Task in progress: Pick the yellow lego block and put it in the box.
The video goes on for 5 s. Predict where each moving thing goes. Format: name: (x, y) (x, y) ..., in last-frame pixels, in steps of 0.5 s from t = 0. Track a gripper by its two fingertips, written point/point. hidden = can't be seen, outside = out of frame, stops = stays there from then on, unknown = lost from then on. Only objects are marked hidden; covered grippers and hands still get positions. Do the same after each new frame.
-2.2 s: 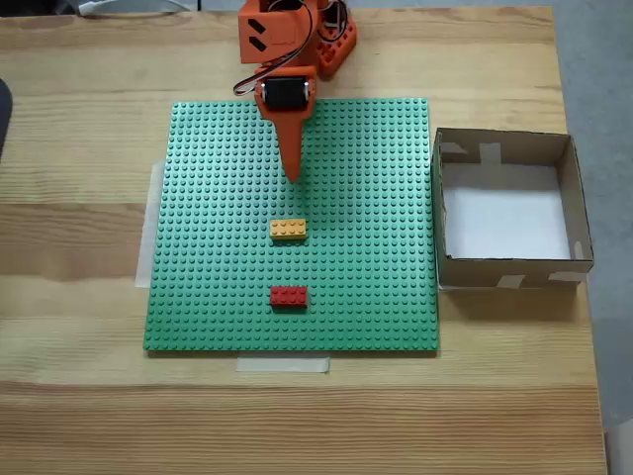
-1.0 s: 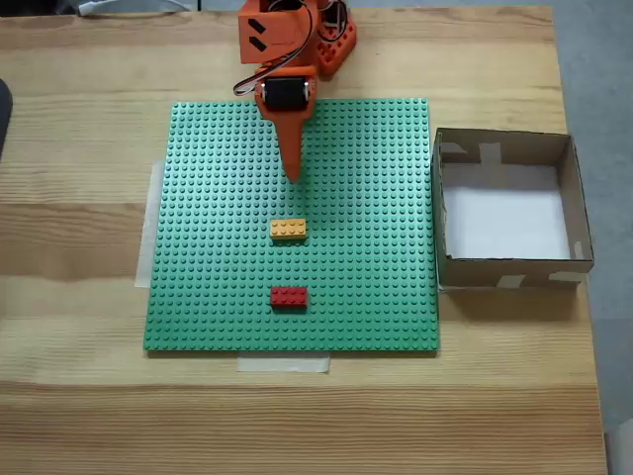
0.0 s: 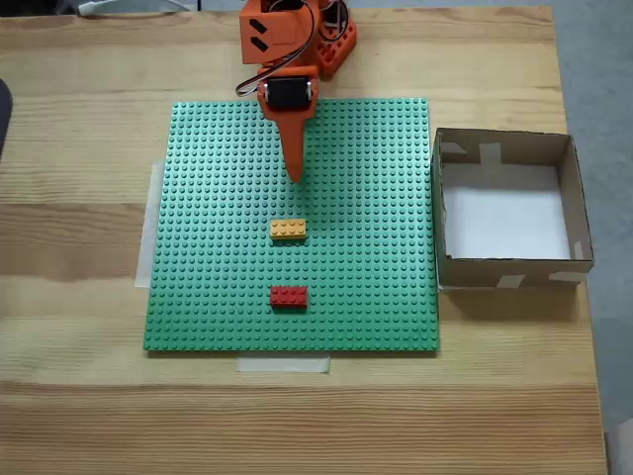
orange robot gripper: (296, 181)/(296, 178) (296, 174)/(296, 171) (296, 166)/(296, 164) (295, 178)/(295, 174) (300, 219)/(298, 196) (300, 232)/(297, 203) (294, 238)/(293, 208) (289, 244)/(289, 215) (286, 246)/(286, 217) stops

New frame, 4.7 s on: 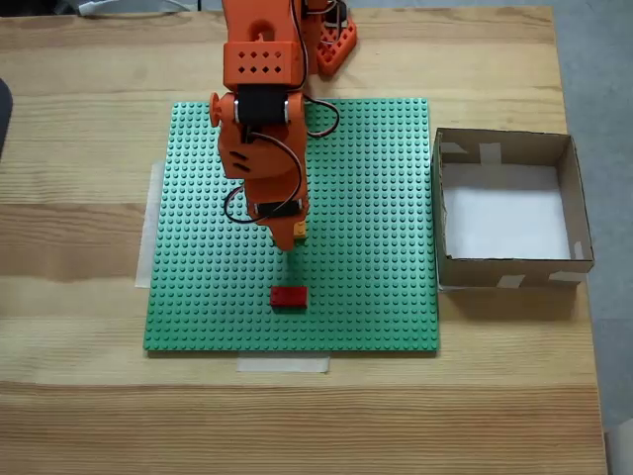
yellow lego block: (288, 230) (288, 230) (289, 228) (289, 227) (290, 224) (303, 211) (341, 189) (378, 167) (433, 154) (489, 145) (513, 158)
orange robot gripper: (287, 249)/(287, 222) (286, 247)/(287, 222) (285, 243)/(286, 221) (285, 239)/(286, 220) (287, 238)/(287, 218) (302, 225)/(301, 204) (340, 201)/(337, 183) (379, 178)/(373, 161) (437, 164)/(425, 149) (496, 155)/(478, 141) (519, 169)/(499, 156)

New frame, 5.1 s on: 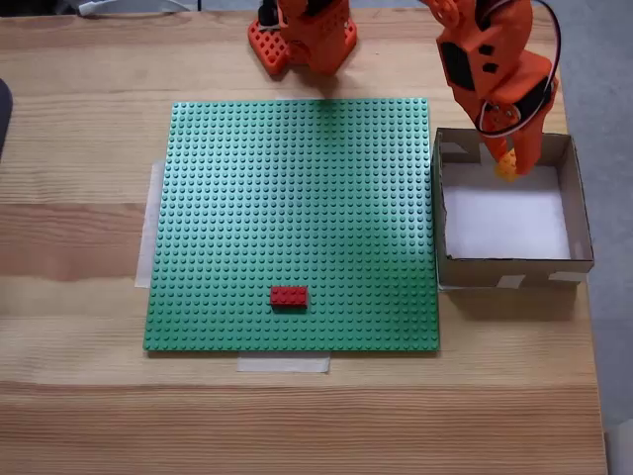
yellow lego block: (516, 161) (528, 175) (519, 194) (510, 204) (507, 208) (514, 215) (518, 228) stops
orange robot gripper: (522, 173)/(502, 160) (533, 187)/(514, 174) (526, 205)/(506, 192) (517, 216)/(498, 202) (513, 219)/(496, 206) (521, 219)/(501, 206) (526, 214)/(507, 203) (515, 191)/(505, 187) (478, 182)/(474, 180) (415, 200)/(412, 196) (339, 195)/(337, 192)

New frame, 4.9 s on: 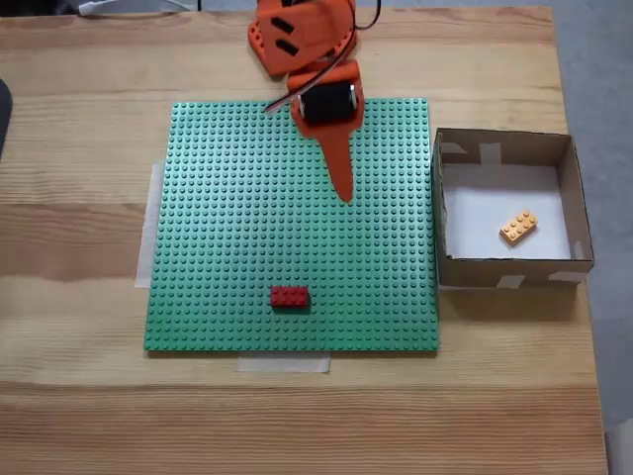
orange robot gripper: (348, 202)/(346, 198) (302, 169)/(302, 166) (297, 171)/(297, 169) (292, 173)/(292, 171) (288, 175)/(288, 173) (285, 178)/(286, 175) stops

